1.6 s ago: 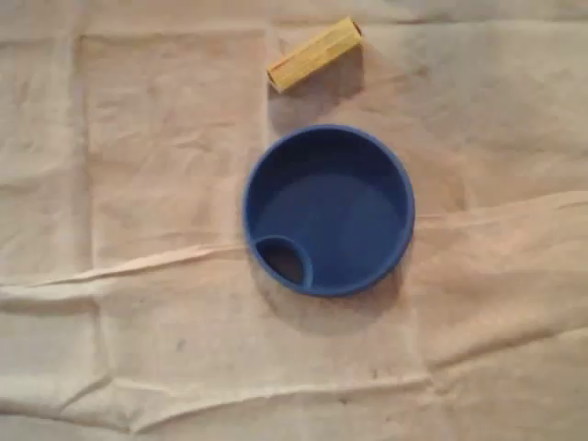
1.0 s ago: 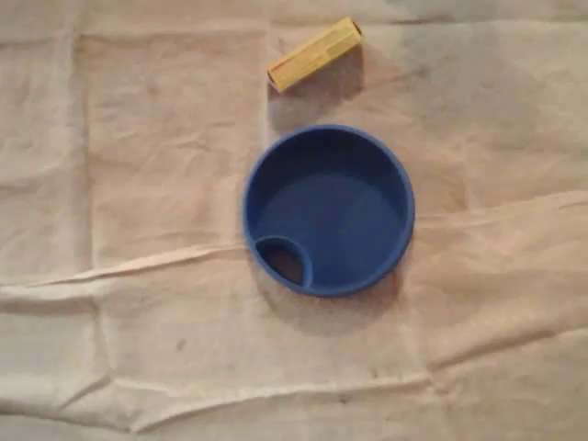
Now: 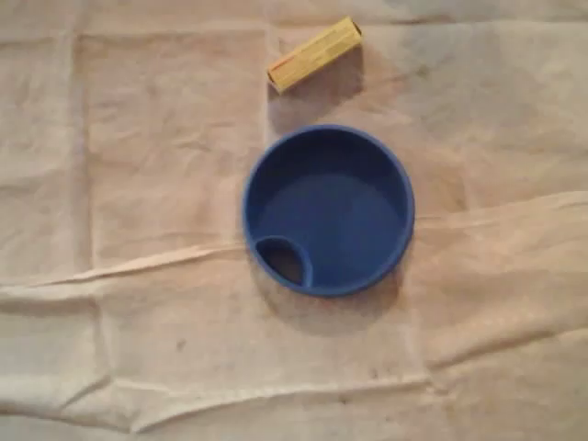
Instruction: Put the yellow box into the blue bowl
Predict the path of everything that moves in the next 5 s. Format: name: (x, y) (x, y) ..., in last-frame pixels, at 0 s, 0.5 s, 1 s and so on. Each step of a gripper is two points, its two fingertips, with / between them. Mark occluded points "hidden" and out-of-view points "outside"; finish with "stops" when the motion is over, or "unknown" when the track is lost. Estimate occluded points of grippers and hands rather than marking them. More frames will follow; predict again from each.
black robot gripper: outside outside outside outside (383, 45)/(359, 8) (371, 57)/(346, 19) (358, 68)/(333, 29) (357, 70)/(331, 31) (359, 69)/(332, 30) (366, 65)/(337, 27) (361, 59)/(337, 27)

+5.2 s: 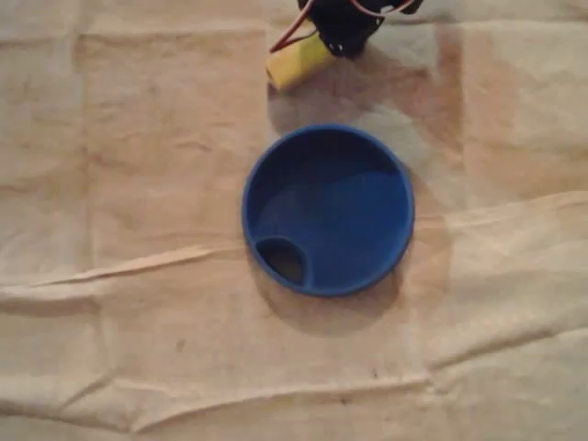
yellow box: (312, 53) (311, 54) (316, 31) (318, 9) (345, 51) (325, 128) (317, 177) (315, 185) (331, 200) (337, 207) (337, 206)
black robot gripper: (354, 57)/(335, 28) (347, 51)/(335, 29) (352, 27)/(340, 13) (357, 4)/(345, 0) (386, 51)/(377, 28) (373, 137)/(364, 113) (365, 186)/(357, 163) (362, 195)/(355, 171) (370, 214)/(356, 173) (363, 189)/(355, 169) (368, 120)/(362, 109)

